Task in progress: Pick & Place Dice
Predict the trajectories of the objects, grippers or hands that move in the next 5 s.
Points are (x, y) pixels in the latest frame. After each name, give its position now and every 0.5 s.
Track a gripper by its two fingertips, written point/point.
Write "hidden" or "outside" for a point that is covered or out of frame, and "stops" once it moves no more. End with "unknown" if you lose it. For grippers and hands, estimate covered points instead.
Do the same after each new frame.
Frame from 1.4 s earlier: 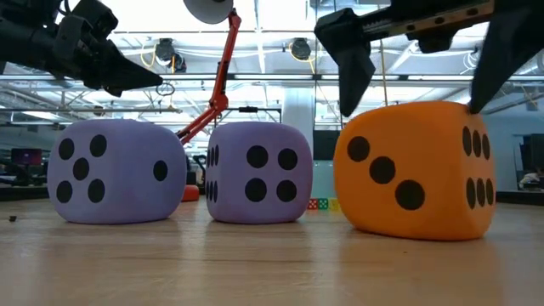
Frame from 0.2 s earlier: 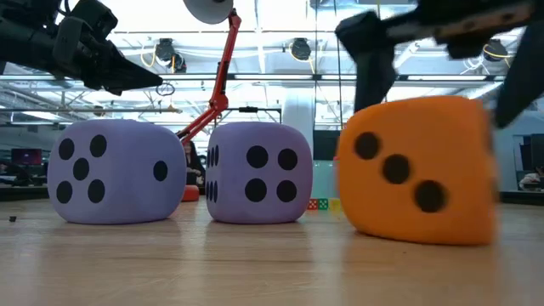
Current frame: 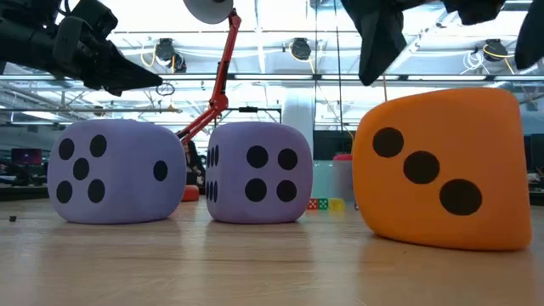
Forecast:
large orange die: (442, 169) (442, 169) (442, 169) (441, 169) (440, 168) (437, 162) (401, 125) (262, 15) (254, 83) (275, 109) (297, 135)
robot's right gripper: (491, 60)/(357, 79) (451, 91)/(348, 110) (471, 53)/(359, 93) (490, 84)/(367, 116) (495, 123)/(372, 144) (480, 170)/(370, 177) (466, 138)/(358, 161) outside/(253, 14) (262, 101)/(266, 101) (283, 133)/(284, 128) (287, 135)/(289, 127)

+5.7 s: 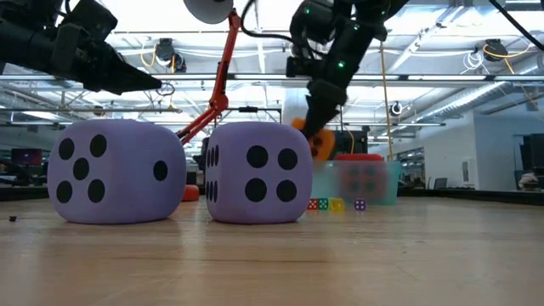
large orange die: (308, 144) (288, 133) (286, 130) (284, 127) (281, 127) (279, 129) (280, 131) (285, 135) (290, 140) (291, 142) (295, 146)
robot's left gripper: (161, 83)/(161, 83) (161, 84)/(160, 83) (161, 84)/(160, 84) (161, 84)/(160, 84) (161, 84)/(160, 84) (161, 84)/(161, 83) (163, 74)/(163, 73) (163, 74)/(163, 74) (163, 74)/(163, 73) (183, 79)/(183, 79) (247, 94)/(247, 94)
robot's right gripper: (301, 138)/(304, 131) (280, 123)/(286, 121) (274, 99)/(283, 104) (270, 88)/(281, 95) (268, 113)/(277, 117) (269, 114)/(280, 119) (270, 117)/(281, 122) (271, 118)/(280, 121) (280, 132)/(285, 130) (284, 134)/(285, 130) (288, 136)/(289, 135)

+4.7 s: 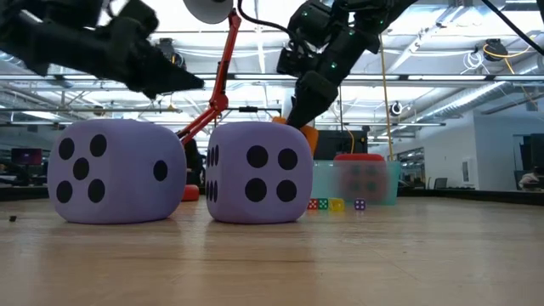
large orange die: (292, 143) (297, 148) (290, 141) (278, 131) hidden hidden hidden hidden hidden hidden hidden
robot's left gripper: (206, 85)/(206, 85) (261, 101)/(261, 101) (264, 98)/(264, 98) (268, 95)/(268, 94) (277, 137)/(277, 137) (215, 28)/(215, 28) (171, 70)/(171, 70) (172, 79)/(172, 79) stops
robot's right gripper: (283, 132)/(284, 131) (291, 138)/(288, 135) (286, 133)/(282, 128) (270, 119)/(269, 117) (274, 98)/(280, 100) (296, 31)/(297, 47) (343, 15)/(327, 42) (345, 29)/(328, 54) (322, 34)/(312, 55) (263, 46)/(264, 63) (255, 15)/(244, 52)

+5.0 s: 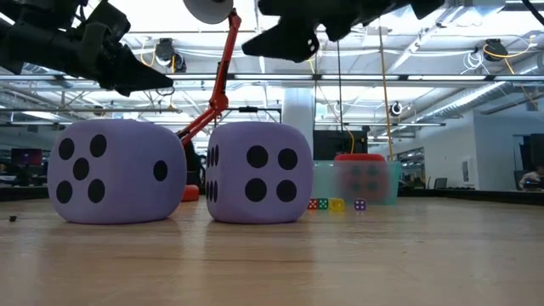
large purple die: (258, 173) (258, 173) (256, 173) (254, 173) (253, 173) (252, 173) (251, 173) (251, 144) (251, 116) (256, 96) (284, 109)
robot's right gripper: (255, 15)/(244, 52) (257, 96)/(248, 114) (257, 140)/(249, 149) (255, 109)/(251, 127) (262, 92)/(248, 110) (262, 122)/(244, 132) (259, 147)/(243, 156) (232, 153)/(222, 159) (237, 156)/(228, 163) (255, 23)/(249, 51) (315, 24)/(324, 31)

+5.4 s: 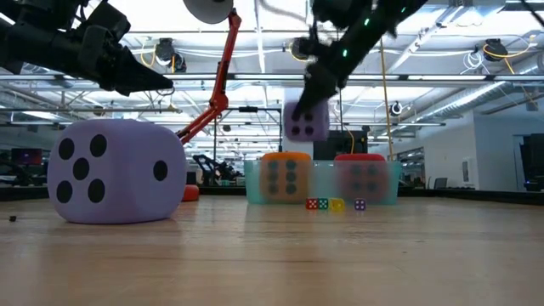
large purple die: (306, 120) (303, 147) (298, 157) hidden hidden hidden hidden hidden hidden hidden hidden
large purple die: (117, 171) (117, 171) (117, 171) (117, 171) (117, 171) (117, 171) (117, 171) (117, 171) (117, 171) (117, 171) (133, 171)
robot's left gripper: (172, 83)/(172, 83) (172, 83)/(172, 83) (176, 70)/(176, 70) (202, 99)/(202, 99) (187, 94)/(187, 94) (181, 92)/(181, 92) (176, 98)/(176, 98) (173, 88)/(173, 88) (121, 96)/(120, 95) (71, 144)/(70, 144) (99, 168)/(98, 168)
robot's right gripper: (298, 112)/(308, 108) (294, 145)/(305, 143) (289, 138)/(292, 136) (279, 127)/(281, 127) (294, 66)/(296, 77) (339, 72)/(339, 76) (350, 82)/(350, 82) (350, 59)/(350, 59) stops

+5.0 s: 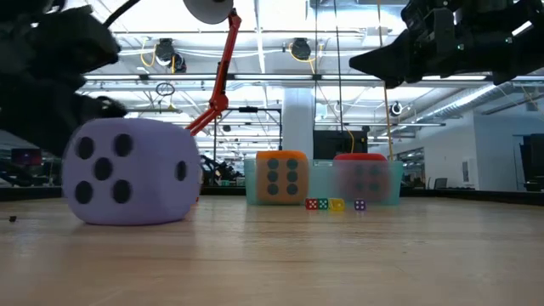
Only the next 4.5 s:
large purple die: (133, 171) (180, 170) (205, 171) stops
robot's left gripper: (99, 168)/(98, 168) (144, 165)/(143, 165) (172, 116)/(171, 115) (168, 25)/(168, 24) (172, 54)/(172, 54) (158, 59)/(157, 58) (162, 47)/(162, 47) (145, 26)/(144, 26) (112, 44)/(111, 43) (119, 81)/(118, 80)
robot's right gripper: (350, 58)/(350, 58) (349, 61)/(349, 61) (349, 62)/(349, 62) (348, 58)/(348, 58) (331, 60)/(330, 61) (294, 64)/(290, 65) (243, 54)/(228, 53) (222, 60)/(224, 59) (289, 71)/(289, 71) (299, 57)/(299, 57)

